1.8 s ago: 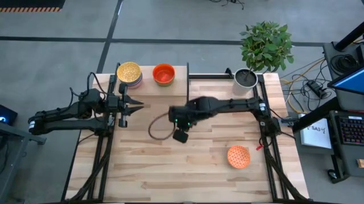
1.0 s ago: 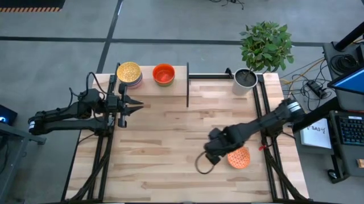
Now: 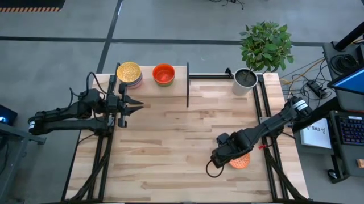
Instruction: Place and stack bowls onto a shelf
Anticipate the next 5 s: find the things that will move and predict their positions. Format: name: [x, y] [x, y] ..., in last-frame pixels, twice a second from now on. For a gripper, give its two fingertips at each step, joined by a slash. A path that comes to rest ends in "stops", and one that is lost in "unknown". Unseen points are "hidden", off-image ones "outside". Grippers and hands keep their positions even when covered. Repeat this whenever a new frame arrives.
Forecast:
orange patterned bowl with blue exterior: [239, 157] [239, 157] [237, 155] [223, 154] [201, 155] [180, 156] [179, 155] [179, 152] [180, 154] [180, 149] [175, 148]
robot's left gripper: [144, 104]/[144, 106] [144, 104]/[144, 106] [144, 104]/[144, 106] [145, 103]/[145, 105] [149, 117]/[148, 119] [160, 136]/[159, 138] [171, 139]/[166, 146] [175, 153]/[169, 158] [172, 159]/[171, 159] [172, 158]/[172, 158] [168, 157]/[167, 157]
robot's right gripper: [225, 159]/[228, 157] [225, 162]/[230, 159] [226, 162]/[229, 160] [216, 163]/[216, 162] [194, 164]/[194, 164] [189, 166]/[188, 166] [190, 165]/[190, 165] [188, 159]/[188, 159] [187, 158]/[187, 158] [186, 156]/[183, 153] [185, 151]/[180, 146]

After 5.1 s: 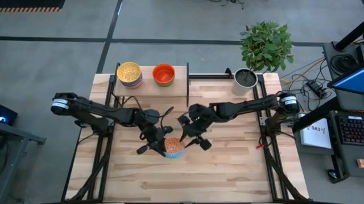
orange patterned bowl with blue exterior: [173, 148] [160, 121] [134, 74] [126, 67] [127, 69] stops
robot's left gripper: [166, 156]/[166, 156] [161, 135]/[161, 135] [137, 82]/[137, 82] [134, 74]/[134, 75] [135, 74]/[135, 75] [134, 73]/[136, 76] [133, 75]/[135, 79] [132, 81]/[133, 82] [132, 76]/[133, 78] [130, 75]/[131, 77] [138, 92]/[138, 94]
robot's right gripper: [184, 148]/[180, 143] [192, 141]/[188, 136] [200, 142]/[197, 138] stops

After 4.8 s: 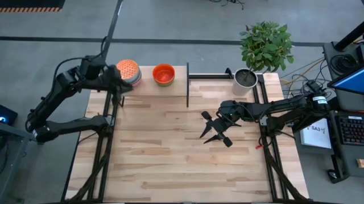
robot's left gripper: [132, 85]/[132, 87] [146, 102]/[145, 103] [149, 130]/[148, 132] [144, 131]/[143, 132] [142, 131]/[142, 132] [144, 129]/[143, 131] [146, 131]/[145, 133] stops
robot's right gripper: [203, 143]/[200, 138] [203, 136]/[200, 132] [208, 130]/[206, 125] [220, 129]/[218, 124] [228, 125]/[227, 120] [230, 122]/[229, 119] [233, 123]/[233, 122] [229, 122]/[229, 121] [231, 107]/[231, 106] stops

